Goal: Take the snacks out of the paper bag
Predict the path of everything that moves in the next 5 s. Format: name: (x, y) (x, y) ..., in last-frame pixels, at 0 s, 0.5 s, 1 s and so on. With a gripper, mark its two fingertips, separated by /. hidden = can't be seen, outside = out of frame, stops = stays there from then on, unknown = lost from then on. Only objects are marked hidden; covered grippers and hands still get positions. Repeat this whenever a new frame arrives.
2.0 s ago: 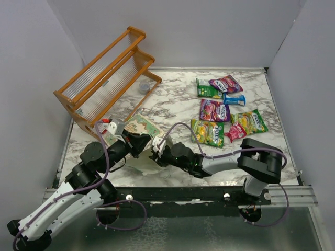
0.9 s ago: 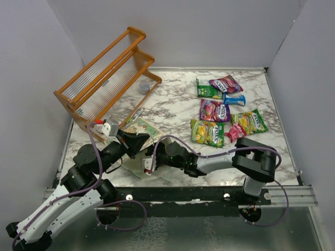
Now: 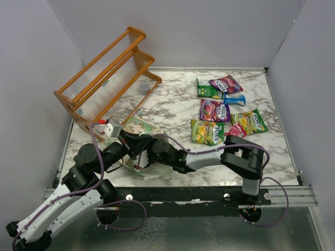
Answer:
green patterned paper bag: (139, 146) (137, 145) (136, 143) (135, 142) (137, 143) (141, 145) (145, 147) (146, 148) (143, 145) (140, 143) (140, 144)
robot's left gripper: (152, 136)/(152, 136) (155, 136)/(156, 136) (158, 136)/(158, 136) (153, 137)/(153, 137) (152, 136)/(152, 136) (149, 136)/(149, 137) (152, 135)/(152, 135) (155, 132)/(156, 132) (166, 130)/(167, 131) (189, 137)/(189, 137) (186, 139)/(186, 139)
robot's right gripper: (143, 151)/(142, 142) (139, 151)/(137, 139) (133, 145)/(133, 138) (135, 142)/(135, 142) (145, 141)/(145, 140) (153, 142)/(153, 138) (167, 149)/(178, 136) (170, 155)/(180, 154) (162, 159)/(163, 159) (153, 152)/(153, 152) (150, 147)/(151, 147)

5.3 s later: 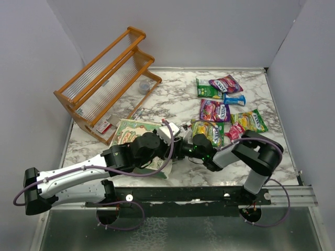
green patterned paper bag: (141, 146) (141, 148) (139, 150) (132, 149) (130, 149) (129, 148) (128, 147) (128, 146) (133, 148) (136, 149) (144, 147)
teal Fox's candy packet: hidden hidden (138, 154) (131, 154) (131, 153) (132, 153) hidden hidden hidden (144, 154) (156, 146)
robot's left gripper: (172, 141)/(173, 141) (160, 135)/(161, 135) (141, 136)/(142, 136) (132, 135)/(132, 135) (141, 138)/(141, 138) (140, 138)/(140, 138) (141, 138)/(141, 138) (142, 139)/(142, 139) (142, 139)/(142, 139) (145, 137)/(145, 137) (148, 126)/(148, 126)
robot's right gripper: (159, 154)/(164, 154) (177, 148)/(187, 144) (171, 143)/(180, 131) (157, 171)/(157, 154) (155, 169)/(151, 161) (141, 167)/(137, 158) (137, 159)/(132, 150) (134, 152)/(131, 146) (137, 145)/(137, 145) (150, 151)/(150, 151) (164, 139)/(164, 138)

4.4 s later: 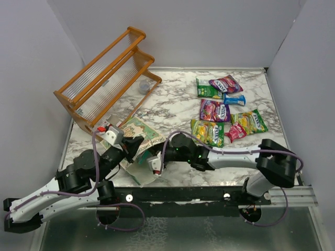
green patterned paper bag: (136, 149) (143, 147) (145, 142) (144, 142) (144, 142) (144, 142) (144, 142) (146, 145) (154, 149) (168, 148) (160, 154)
teal Fox's candy packet: (142, 155) (155, 147) (151, 156) (146, 160) (145, 161) (144, 160) (150, 157) (171, 134) (199, 107) (208, 105) (205, 108)
robot's left gripper: (143, 137)/(144, 137) (147, 126)/(147, 127) (144, 127)/(144, 127) (143, 131)/(144, 131) (145, 132)/(145, 132) (145, 132)/(145, 132) (144, 132)/(144, 132) (141, 129)/(142, 129) (145, 121)/(146, 121) (166, 103)/(166, 103) (140, 120)/(140, 120)
robot's right gripper: (148, 150)/(148, 149) (164, 141)/(164, 140) (164, 130)/(165, 129) (160, 158)/(160, 152) (152, 172)/(149, 162) (147, 169)/(144, 161) (152, 161)/(152, 160) (173, 152)/(173, 150) (193, 111)/(194, 110) (209, 106)/(210, 106) (207, 109)/(208, 108)

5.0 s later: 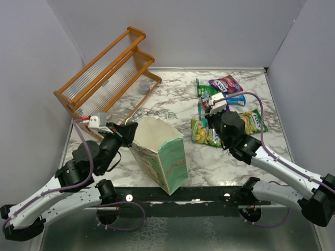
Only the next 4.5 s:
green patterned paper bag: (160, 154) (148, 160) (147, 153) (145, 145) (140, 142) (136, 140) stops
teal Fox's candy packet: (205, 108) (201, 111) (202, 111) (203, 110) (201, 111) (197, 116) hidden (178, 109) stops
robot's left gripper: (137, 123)/(137, 123) (151, 126)/(151, 126) (167, 110)/(167, 110) (147, 106)/(147, 106) (129, 116)/(134, 116) (106, 104)/(127, 101) (98, 109)/(120, 107) (98, 109)/(121, 107) (104, 110)/(126, 109) (93, 96)/(116, 95)
robot's right gripper: (206, 109)/(208, 108) (202, 110)/(204, 110) (205, 110)/(206, 109) (205, 110)/(206, 109) (203, 111)/(204, 110) (198, 115)/(200, 115) (197, 104)/(198, 104) (177, 110)/(193, 100) (201, 106)/(221, 101) (257, 94)/(279, 87)

